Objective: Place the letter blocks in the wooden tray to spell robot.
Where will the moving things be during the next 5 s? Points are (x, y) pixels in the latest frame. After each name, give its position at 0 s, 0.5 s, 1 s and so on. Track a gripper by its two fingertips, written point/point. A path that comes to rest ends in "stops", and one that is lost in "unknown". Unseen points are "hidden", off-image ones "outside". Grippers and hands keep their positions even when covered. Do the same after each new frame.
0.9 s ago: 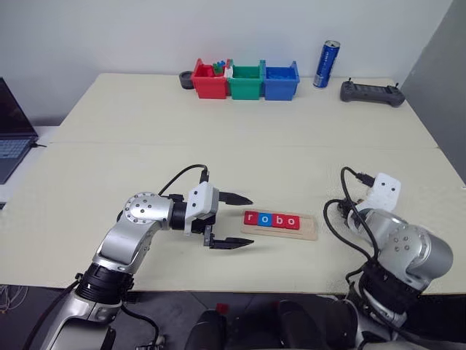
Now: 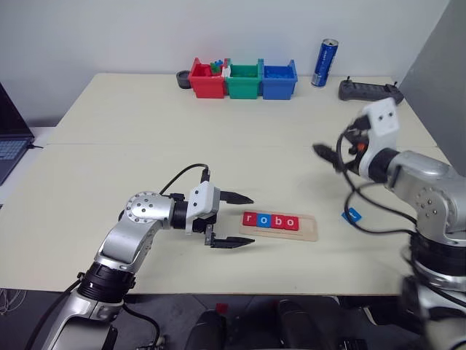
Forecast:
blue letter t block: (352, 216) (352, 216) (353, 217) (353, 217) (349, 216) (341, 217) (343, 219) (344, 219) (341, 218) (336, 218) (327, 219)
right gripper: (313, 147)/(343, 133) (324, 195)/(345, 186) (335, 226)/(360, 212) (339, 222)/(360, 211) (336, 218)/(353, 211) (331, 217)/(344, 213) (325, 218)/(348, 214) (321, 196)/(341, 179) (333, 216)/(340, 190) (335, 231)/(335, 204) (324, 230)/(325, 208)

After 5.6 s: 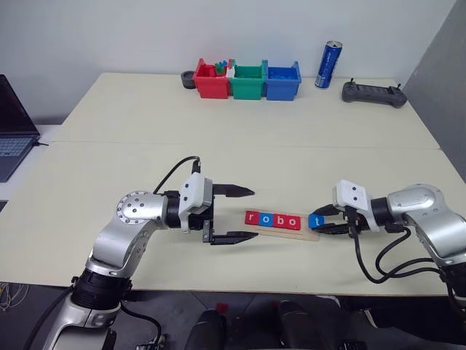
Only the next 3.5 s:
left gripper: (255, 192)/(258, 234) (252, 194)/(255, 234) (251, 194)/(255, 235) (251, 194)/(255, 234) (251, 194)/(255, 233) (252, 193)/(255, 233) (252, 194)/(256, 234) (240, 197)/(246, 234)
right gripper: (312, 229)/(312, 213) (306, 229)/(308, 212) (305, 233)/(306, 212) (307, 220)/(309, 199) (308, 211)/(310, 199) (308, 216)/(308, 212) (311, 221)/(311, 216) (321, 238)/(320, 216)

